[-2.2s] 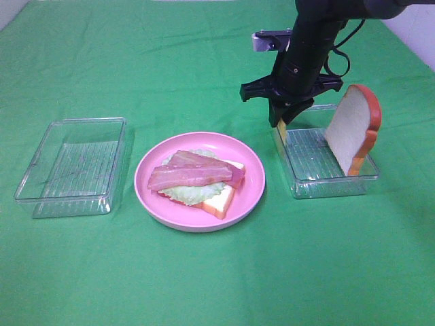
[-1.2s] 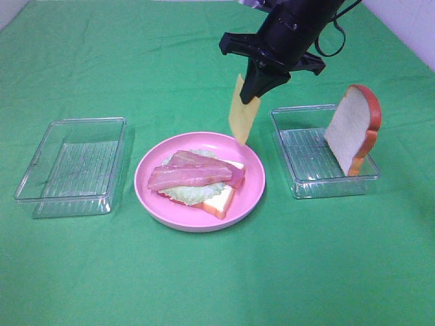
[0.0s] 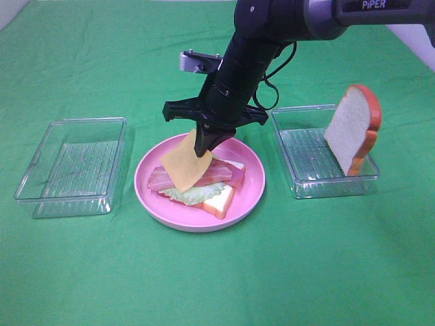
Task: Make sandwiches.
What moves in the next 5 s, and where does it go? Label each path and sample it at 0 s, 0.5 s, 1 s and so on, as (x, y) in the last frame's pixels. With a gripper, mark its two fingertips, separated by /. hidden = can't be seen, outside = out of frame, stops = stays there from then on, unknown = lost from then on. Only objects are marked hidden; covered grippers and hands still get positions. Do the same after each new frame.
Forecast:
yellow cheese slice: (187, 160) (192, 168) (192, 168) (192, 168) (192, 168) (192, 168) (192, 168) (192, 168) (192, 168) (192, 168) hidden
white bread slice: (354, 129) (354, 129) (354, 129) (354, 129) (354, 129) (351, 129) (336, 115) (287, 102) (201, 132) (178, 153) (183, 161)
black robot gripper: (198, 157)/(202, 154) (203, 148)/(236, 145) (263, 98)/(305, 95) (344, 76)/(391, 71) (336, 114)/(383, 107) (345, 117)/(373, 111) (341, 103)/(358, 98) (296, 89)/(314, 87) (215, 121)/(229, 127) (191, 142)/(205, 150) (197, 155)/(224, 167)

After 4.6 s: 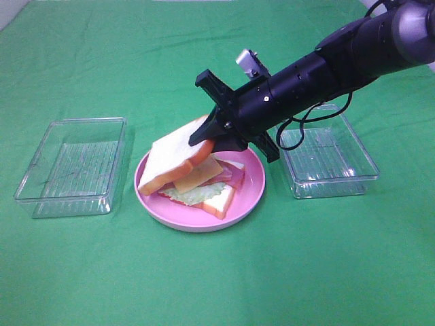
white bread slice: (177, 154) (185, 163) (190, 170) stops
black robot gripper: (190, 143)/(203, 151) (198, 158)/(229, 171) (223, 166)/(270, 177) (295, 158)/(351, 152) (343, 169)/(406, 158) outside outside outside outside outside outside

